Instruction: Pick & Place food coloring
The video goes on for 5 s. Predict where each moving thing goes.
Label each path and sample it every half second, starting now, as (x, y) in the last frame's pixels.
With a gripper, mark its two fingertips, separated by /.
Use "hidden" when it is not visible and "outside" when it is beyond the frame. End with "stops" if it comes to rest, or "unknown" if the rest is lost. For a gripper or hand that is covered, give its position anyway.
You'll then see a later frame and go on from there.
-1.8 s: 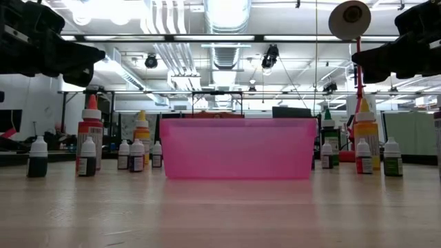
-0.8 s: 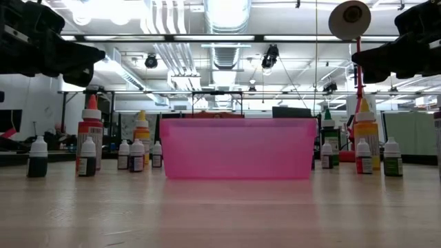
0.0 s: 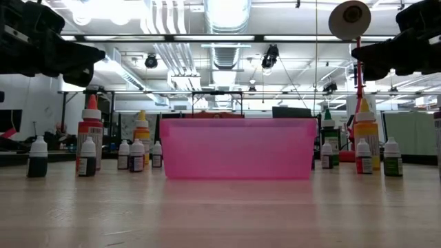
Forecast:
robot's right gripper: (352, 53)/(352, 53) (345, 34)/(345, 34) outside outside outside outside outside outside (301, 33)/(301, 33) (305, 48)/(305, 48) (311, 67)/(311, 67)

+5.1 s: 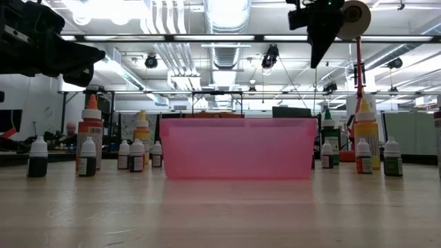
robot's right gripper: (312, 68)/(312, 68) (321, 74)/(321, 74) (323, 75)/(324, 75) (317, 72)/(318, 76) (319, 68)/(317, 75) (323, 66)/(314, 72) (330, 78)/(320, 84) (326, 97)/(317, 101) (333, 114)/(323, 116) (331, 118)/(321, 120) (329, 123)/(319, 125)

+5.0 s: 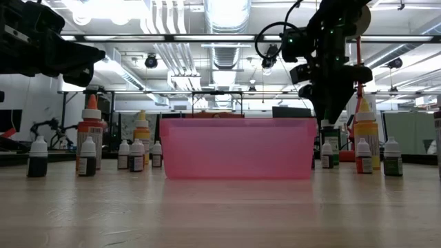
large green food coloring bottle: (329, 138) (329, 138) (326, 128) (310, 103) (291, 87) (260, 76) (251, 93) (241, 106) (233, 120) (227, 126) (227, 132)
robot's right gripper: (329, 123)/(319, 125) (327, 124)/(322, 124) (324, 117)/(319, 117) (311, 81)/(307, 83) (291, 72)/(287, 74) (262, 61)/(259, 63) (253, 75)/(249, 77) (242, 88)/(238, 89) (233, 103)/(230, 104) (227, 108)/(224, 109) (228, 114)/(225, 115)

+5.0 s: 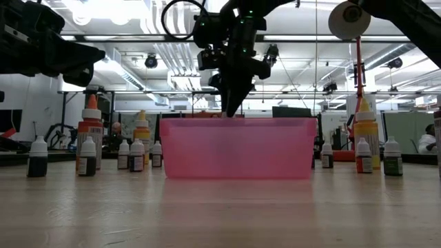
robot's right gripper: (228, 114)/(225, 115) (228, 119)/(225, 119) (228, 121)/(223, 121) (227, 114)/(221, 114) (234, 88)/(229, 90) (241, 69)/(236, 75) (252, 53)/(249, 57) (301, 50)/(301, 50) (345, 21)/(345, 21) (365, 27)/(365, 27) (359, 53)/(359, 53)

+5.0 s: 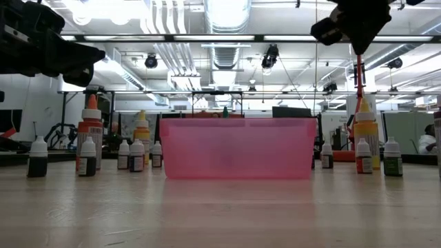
large yellow food coloring bottle: (366, 136) (366, 136) (366, 136) (366, 136) (366, 136) (366, 136) (366, 136) (366, 136) (343, 100) (300, 73) (271, 87)
robot's right gripper: (359, 53)/(359, 53) (363, 64)/(349, 69) (373, 67)/(347, 74) (379, 93)/(350, 98) (380, 107)/(350, 111) (377, 113)/(348, 116) (374, 117)/(351, 119) (369, 117)/(357, 118) (348, 81)/(338, 83) (306, 55)/(298, 57) (275, 70)/(270, 72)

